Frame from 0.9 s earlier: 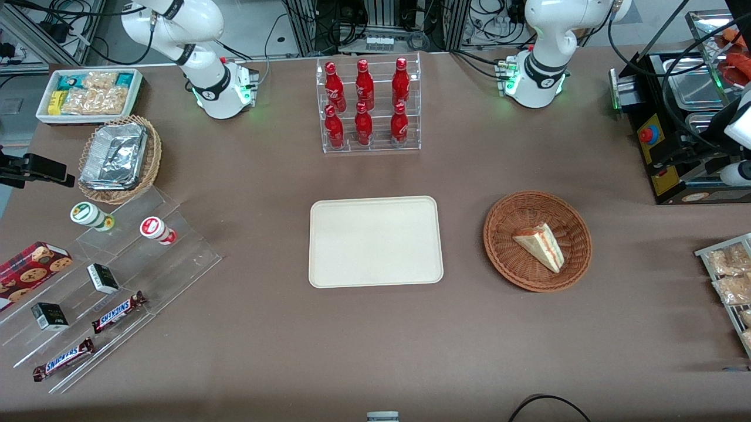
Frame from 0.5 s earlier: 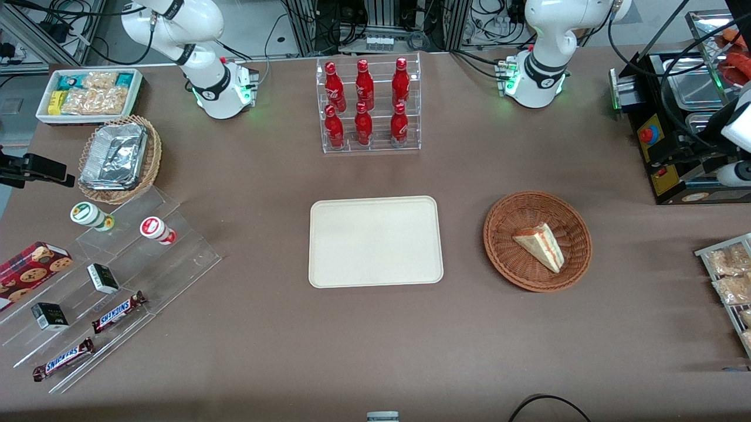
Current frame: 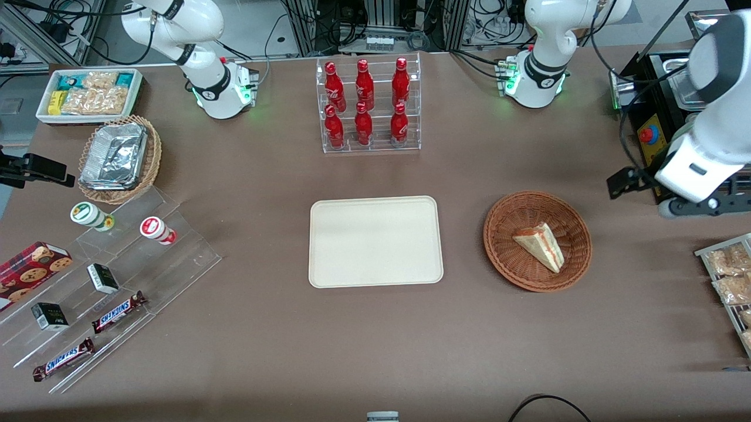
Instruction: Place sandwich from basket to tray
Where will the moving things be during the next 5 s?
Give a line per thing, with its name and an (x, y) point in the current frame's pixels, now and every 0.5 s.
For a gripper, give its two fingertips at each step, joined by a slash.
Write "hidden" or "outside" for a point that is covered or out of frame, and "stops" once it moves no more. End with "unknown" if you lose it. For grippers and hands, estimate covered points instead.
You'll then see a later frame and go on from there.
triangular sandwich: (541, 246) (541, 246) (541, 246) (541, 246) (541, 246) (554, 246) (532, 229) (446, 223) (399, 234) (372, 241) (371, 241)
gripper: (613, 195)/(659, 191) (571, 230)/(601, 213) (543, 233)/(565, 213) (531, 241)/(551, 222) (528, 244)/(545, 228) (546, 236)/(553, 230) (526, 209)/(531, 206) (435, 198)/(441, 197) (379, 213)/(385, 213) (370, 223)/(376, 224) (367, 226)/(372, 226)

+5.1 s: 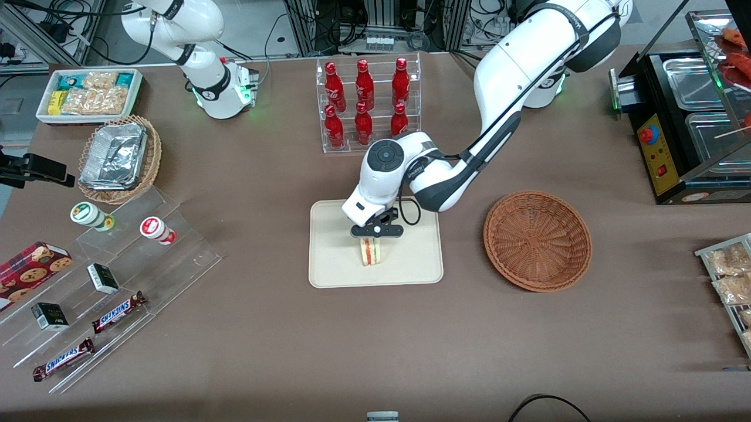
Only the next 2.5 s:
gripper: (367, 226)/(372, 226) (365, 227)/(377, 227) (359, 223)/(393, 222) (405, 230)/(443, 219) (483, 205)/(526, 193) (552, 188)/(599, 182)

